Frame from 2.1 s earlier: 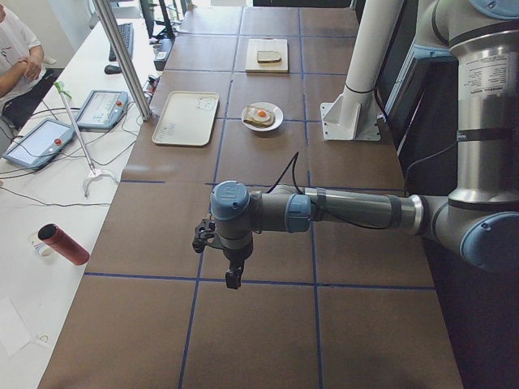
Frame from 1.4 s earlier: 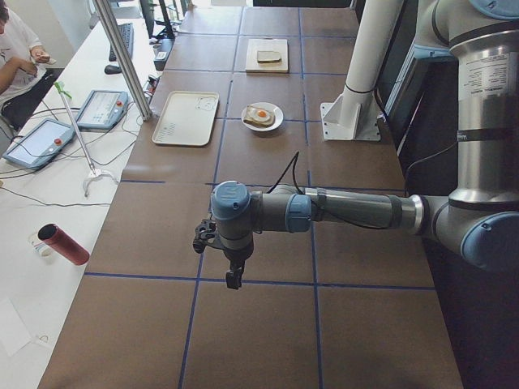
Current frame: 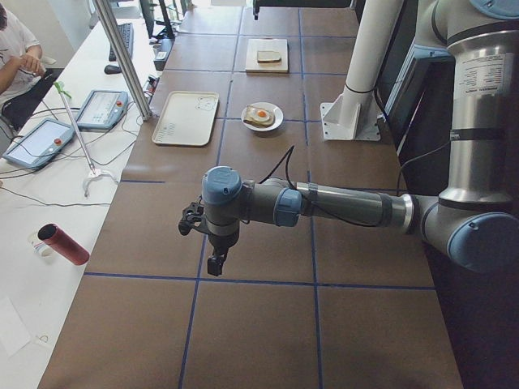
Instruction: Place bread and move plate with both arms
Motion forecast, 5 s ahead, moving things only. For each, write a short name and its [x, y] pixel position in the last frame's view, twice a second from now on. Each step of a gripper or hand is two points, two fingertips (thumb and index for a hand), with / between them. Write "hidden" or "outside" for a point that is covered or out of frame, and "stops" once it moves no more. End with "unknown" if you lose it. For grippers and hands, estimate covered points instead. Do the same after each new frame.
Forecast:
plain bread slice: [269, 57] [269, 57] [269, 57] [269, 57] [269, 57] [269, 57] [270, 58] [269, 59] [264, 60] [260, 65] [257, 81]
hand on the left: [35, 59]/[38, 70] [37, 61]/[40, 71] [38, 63]/[41, 73] [39, 64]/[41, 73] [39, 65]/[41, 74] [38, 69]/[41, 77] [37, 76]/[41, 82] [36, 83]/[40, 87] [34, 91]/[40, 95] [33, 98]/[39, 102] [33, 99]/[39, 103]
hand on the right: [29, 61]/[34, 70] [30, 61]/[35, 71] [31, 62]/[37, 72] [30, 63]/[34, 73] [28, 64]/[30, 74] [28, 61]/[31, 70] [32, 54]/[35, 62] [31, 47]/[35, 51] [20, 36]/[24, 31] [11, 27]/[16, 17] [12, 27]/[18, 15]
robot's right gripper: [256, 22]/[255, 18] [257, 42]/[257, 39] [261, 52]/[261, 48] [265, 54]/[264, 51] [266, 57]/[266, 54] [267, 58]/[266, 56] [268, 58]/[267, 58] [268, 58]/[268, 57] [264, 55]/[264, 55] [252, 57]/[252, 57] [249, 76]/[249, 76]

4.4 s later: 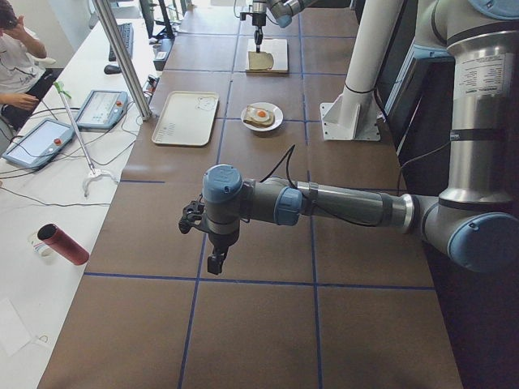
plain bread slice: [260, 61] [257, 77] [255, 92] [257, 103] [262, 111] [264, 113] [264, 113] [264, 113] [264, 113] hidden [264, 113]
robot's left gripper: [219, 271]/[231, 244] [219, 270]/[231, 244] [219, 270]/[231, 244] [219, 270]/[231, 244] [219, 270]/[231, 244] [217, 269]/[230, 242] [207, 249]/[220, 224] [222, 203]/[230, 180] [249, 158]/[250, 137] [266, 131]/[263, 112] [263, 134]/[257, 115]
robot's right gripper: [256, 56]/[256, 56] [248, 69]/[248, 69] [255, 94]/[255, 94] [262, 103]/[262, 103] [262, 105]/[262, 105] [254, 99]/[254, 95] [238, 71]/[238, 64] [237, 34]/[232, 26] [255, 10]/[250, 4] [266, 5]/outside [266, 5]/outside

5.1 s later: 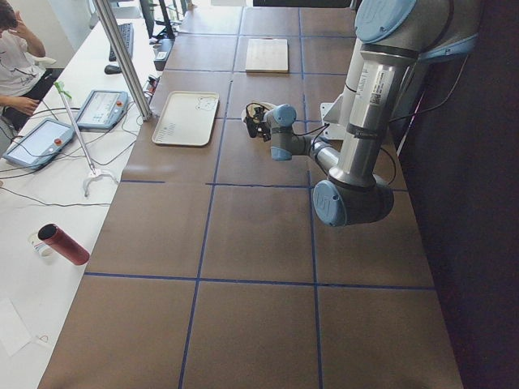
plain bread slice: [264, 113] [264, 113] [264, 113] [263, 112] [263, 111] [261, 108] [255, 99] [234, 98] [198, 103] [183, 107] [185, 109]
white round plate: [262, 117] [262, 117] [262, 117] [262, 116] [262, 116] [261, 113] [254, 105] [233, 103] [198, 109] [183, 113] [185, 116]
toast with fried egg: [259, 116] [259, 116] [259, 116] [259, 116] [259, 115] [258, 113] [252, 104] [231, 103] [195, 109] [180, 113] [182, 116]
hand on the right: [11, 31]/[18, 13] [10, 30]/[18, 13] [10, 30]/[18, 14] [10, 30]/[18, 14] [10, 29]/[18, 13] [10, 28]/[18, 13] [10, 28]/[17, 13] [15, 34]/[22, 24] [25, 45]/[30, 46] [26, 50]/[29, 56] [29, 54]/[31, 59]
robot's left gripper: [262, 135]/[256, 117] [259, 136]/[254, 121] [264, 134]/[260, 121] [269, 132]/[266, 121] [269, 128]/[268, 124] [268, 123]/[268, 122] [258, 111]/[258, 110] [220, 106]/[220, 105] [195, 118]/[194, 117] [194, 120]/[193, 119] [198, 126]/[194, 117]

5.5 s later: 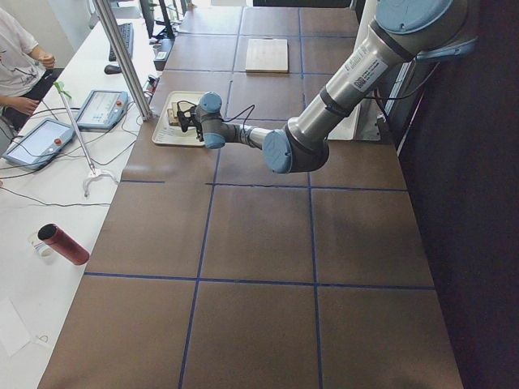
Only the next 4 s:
hand on the right: [45, 62]/[49, 66] [57, 60]/[62, 59] [68, 59]/[75, 52] stops
robot's left gripper: [199, 139]/[193, 121] [191, 160]/[190, 141] [189, 203]/[200, 185] [219, 262]/[230, 237] [243, 282]/[249, 253] [247, 288]/[253, 259] stops

